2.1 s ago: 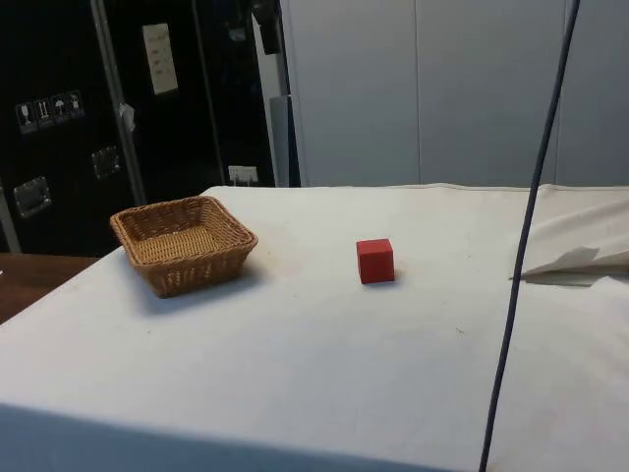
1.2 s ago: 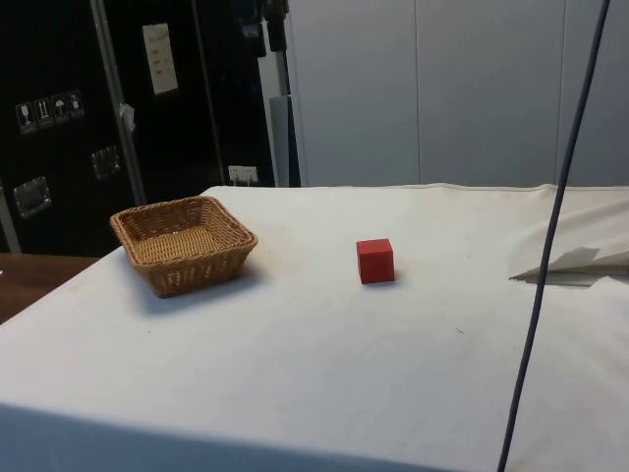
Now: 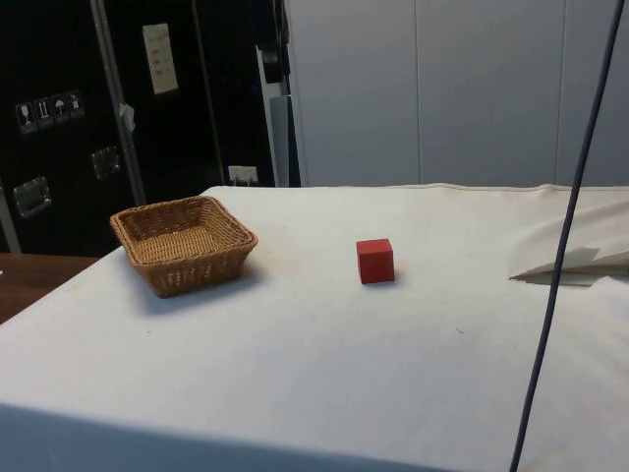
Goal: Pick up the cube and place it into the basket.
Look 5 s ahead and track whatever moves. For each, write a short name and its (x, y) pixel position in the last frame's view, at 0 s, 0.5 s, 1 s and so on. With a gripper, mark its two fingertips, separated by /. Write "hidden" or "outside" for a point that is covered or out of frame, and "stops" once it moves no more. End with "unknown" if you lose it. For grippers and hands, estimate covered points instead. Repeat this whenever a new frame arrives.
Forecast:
black robot gripper: (273, 82)/(282, 74) (289, 80)/(293, 73) (304, 79)/(304, 72) (319, 78)/(316, 72) (340, 78)/(334, 72) (356, 81)/(347, 74) (363, 86)/(353, 77) (367, 90)/(356, 81) (368, 105)/(358, 95) (371, 127)/(361, 114) (373, 148)/(364, 133)

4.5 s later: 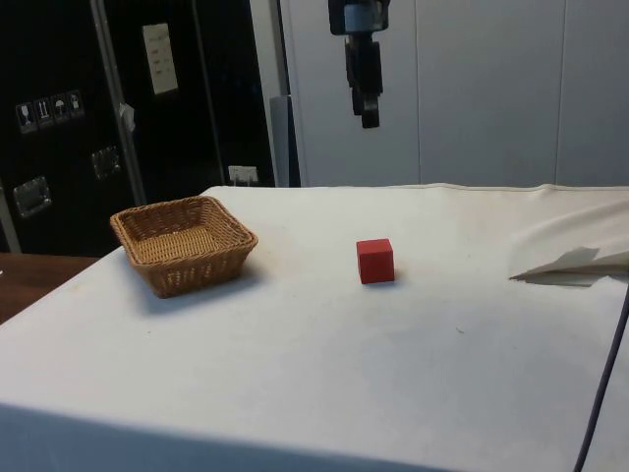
black robot gripper: (371, 127)/(361, 114) (373, 148)/(364, 133) (375, 169)/(367, 152) (376, 189)/(367, 171) (377, 208)/(369, 188) (379, 223)/(371, 202) (380, 238)/(372, 215) (379, 251)/(371, 227) (379, 258)/(371, 233) (380, 265)/(372, 239) (379, 274)/(372, 247)

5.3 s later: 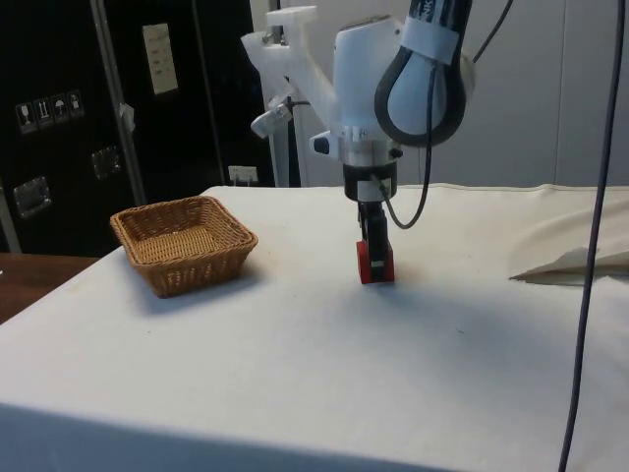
red cube: (375, 261) (375, 261) (375, 261) (375, 261) (370, 244) (365, 228) (360, 211) (354, 195) (349, 172) (343, 146) (336, 123)
black robot gripper: (377, 279)/(371, 252) (377, 279)/(371, 252) (377, 281)/(371, 255) (376, 280)/(372, 263) (371, 264)/(367, 247) (365, 247)/(362, 232) (360, 231)/(357, 216) (354, 214)/(352, 201) (349, 190)/(348, 179) (343, 164)/(343, 155) (335, 140)/(336, 133)

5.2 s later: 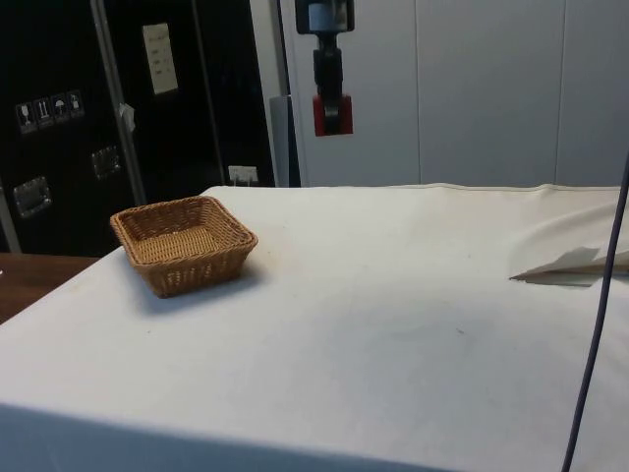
red cube: (333, 115) (315, 107) (296, 106) (274, 110) (255, 116) (237, 125) (221, 130) (205, 141) (189, 155) (178, 169) (177, 185)
black robot gripper: (332, 132)/(333, 125) (313, 123)/(316, 117) (293, 123)/(299, 116) (270, 127)/(279, 120) (249, 133)/(261, 126) (229, 142)/(245, 134) (213, 148)/(230, 139) (196, 159)/(215, 149) (179, 173)/(200, 162) (168, 187)/(190, 176) (167, 203)/(189, 190)

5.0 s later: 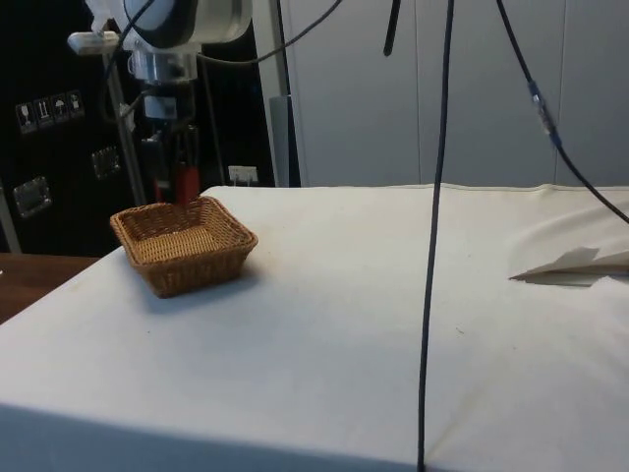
red cube: (177, 185) (181, 202) (182, 217) (182, 225) (182, 232) (181, 238) stops
black robot gripper: (167, 203)/(189, 190) (171, 219)/(192, 206) (173, 233)/(193, 219) (172, 241)/(194, 225) (171, 246)/(195, 229) (169, 252)/(197, 233) (162, 231)/(190, 215) (156, 211)/(183, 197) (156, 196)/(183, 184) (160, 186)/(188, 174) (164, 175)/(192, 164)

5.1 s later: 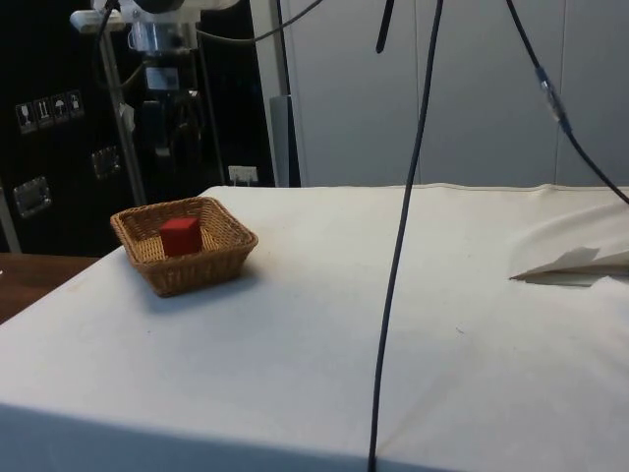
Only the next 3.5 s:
black robot gripper: (165, 173)/(193, 162) (178, 162)/(205, 152) (190, 154)/(216, 144) (204, 147)/(229, 137) (223, 142)/(247, 132) (241, 139)/(264, 130) (256, 139)/(279, 129) (264, 139)/(288, 129)

